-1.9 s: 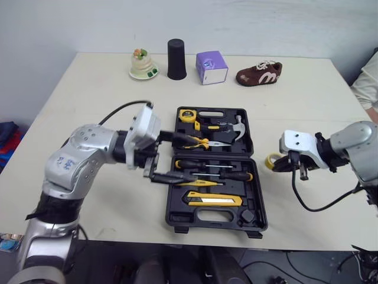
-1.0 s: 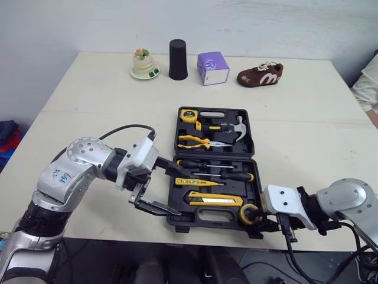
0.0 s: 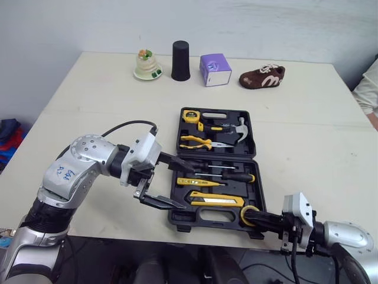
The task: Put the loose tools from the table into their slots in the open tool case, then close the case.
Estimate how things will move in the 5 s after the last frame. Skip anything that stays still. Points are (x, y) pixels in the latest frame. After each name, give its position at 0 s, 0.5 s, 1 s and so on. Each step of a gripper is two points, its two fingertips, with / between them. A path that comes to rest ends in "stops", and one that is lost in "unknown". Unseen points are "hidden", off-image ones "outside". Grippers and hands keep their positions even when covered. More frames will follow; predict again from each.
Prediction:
yellow tape roll: (250, 216) (250, 216) (250, 216) (253, 217) (257, 219) (260, 222) (256, 218) (256, 218) (256, 218) (257, 220) (259, 223)
black plastic tool case: (217, 171) (217, 171) (217, 171) (220, 172) (224, 173) stops
left gripper: (196, 171)/(186, 208) (187, 165)/(181, 198) (178, 160)/(176, 189) (180, 157)/(180, 176) (186, 155)/(186, 163) (190, 154)/(189, 159) (172, 144)/(172, 146) (190, 138)/(190, 141) (194, 140)/(193, 143) (194, 142)/(193, 144) (194, 143)/(193, 146)
right gripper: (245, 214)/(245, 218) (256, 197)/(256, 201) (267, 181)/(267, 183) (266, 171)/(266, 174) (263, 164)/(263, 167) (266, 163)/(266, 166) (286, 152)/(273, 163) (254, 143)/(254, 146) (255, 149)/(255, 152) stops

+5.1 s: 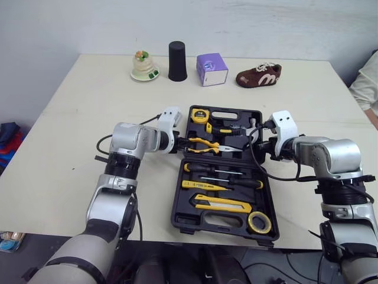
yellow tape roll: (259, 223) (248, 201) (237, 191) (230, 191) hidden hidden hidden hidden hidden hidden hidden
black plastic tool case: (225, 175) (222, 146) (214, 149) (208, 164) (213, 166) (221, 168) (238, 177) (246, 185) (241, 189) stops
left gripper: (194, 144)/(193, 147) (186, 124)/(186, 127) (161, 130)/(168, 140) (148, 140)/(160, 154) (173, 129)/(178, 136) (192, 123)/(192, 126) (193, 141)/(192, 144) (198, 159)/(197, 161) (202, 167)/(201, 170) (231, 156)/(230, 159) (268, 158)/(266, 160)
right gripper: (255, 146)/(255, 149) (258, 127)/(257, 131) (272, 141)/(263, 159) (276, 171)/(264, 199) (258, 196)/(253, 210) (248, 215)/(248, 218) (274, 209)/(274, 213) (291, 199)/(292, 205) (287, 189)/(287, 191) (293, 182)/(293, 185) (292, 172)/(292, 174)

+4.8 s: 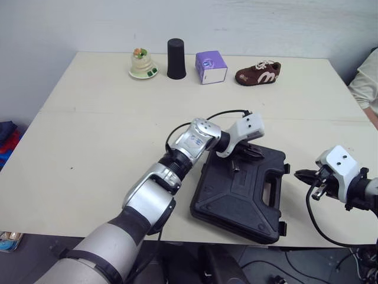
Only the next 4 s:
left gripper: (265, 156)/(263, 158) (272, 161)/(271, 163) (272, 160)/(271, 163) (271, 164)/(270, 166) (272, 188)/(270, 190) (264, 223)/(262, 225) (269, 225)/(267, 227) (269, 223)/(266, 225) (207, 149)/(203, 176)
right gripper: (294, 173)/(294, 175) (289, 170)/(289, 172) (287, 170)/(287, 173) (284, 172)/(284, 175) (288, 195)/(288, 197) (282, 235)/(281, 238) (281, 231)/(281, 234) (278, 224)/(278, 227) (314, 188)/(302, 220)

